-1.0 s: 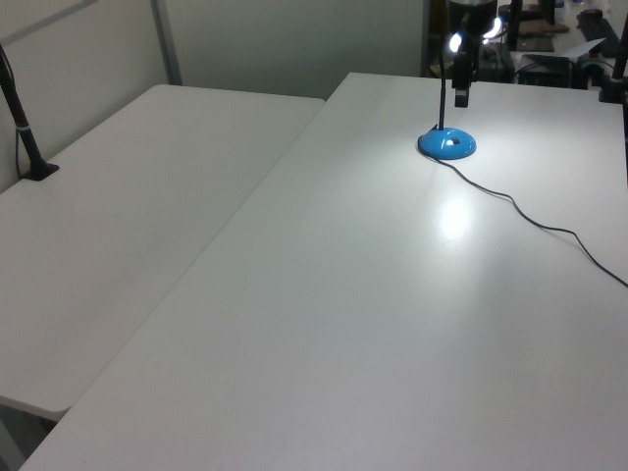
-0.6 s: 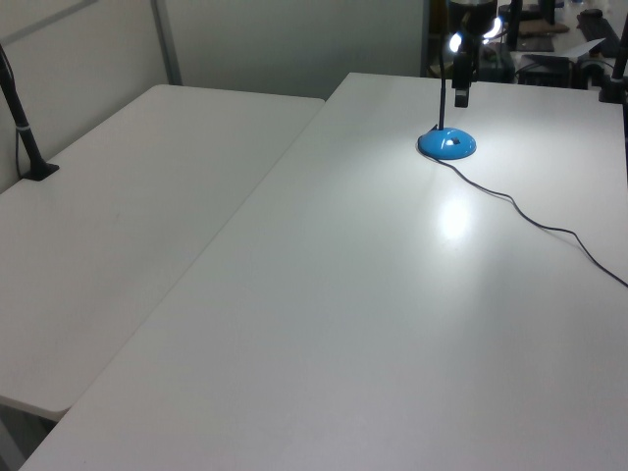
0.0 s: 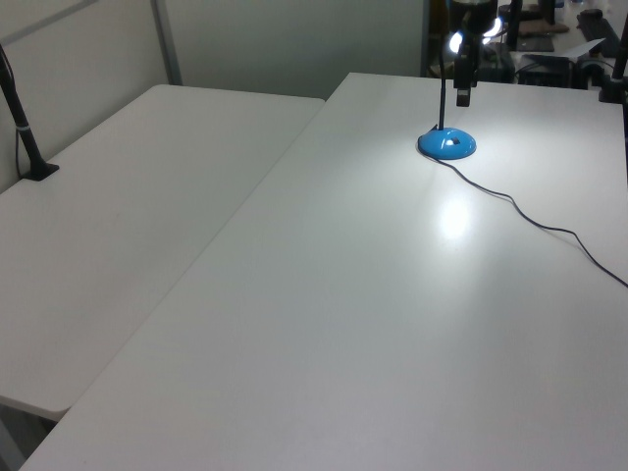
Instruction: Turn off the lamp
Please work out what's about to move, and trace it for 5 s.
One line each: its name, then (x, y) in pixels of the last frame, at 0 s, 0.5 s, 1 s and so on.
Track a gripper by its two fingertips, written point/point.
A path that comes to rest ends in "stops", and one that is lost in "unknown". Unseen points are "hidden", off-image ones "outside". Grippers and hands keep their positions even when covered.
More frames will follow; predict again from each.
gripper: (470, 85)/(463, 105) (467, 98)/(467, 99) (467, 99)/(467, 99) (463, 109)/(463, 109) (442, 152)/(442, 152) (438, 147)/(437, 147) (447, 138)/(447, 139) (456, 140)/(456, 140) (457, 141)/(457, 141) (459, 143)/(458, 143) (454, 155)/(454, 155)

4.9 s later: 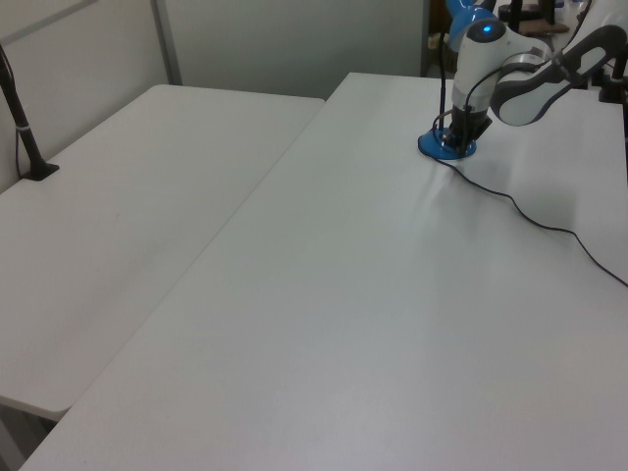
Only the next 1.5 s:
gripper: (460, 153)/(460, 153) (433, 150)/(433, 150) (431, 122)/(429, 125) (450, 97)/(442, 113)

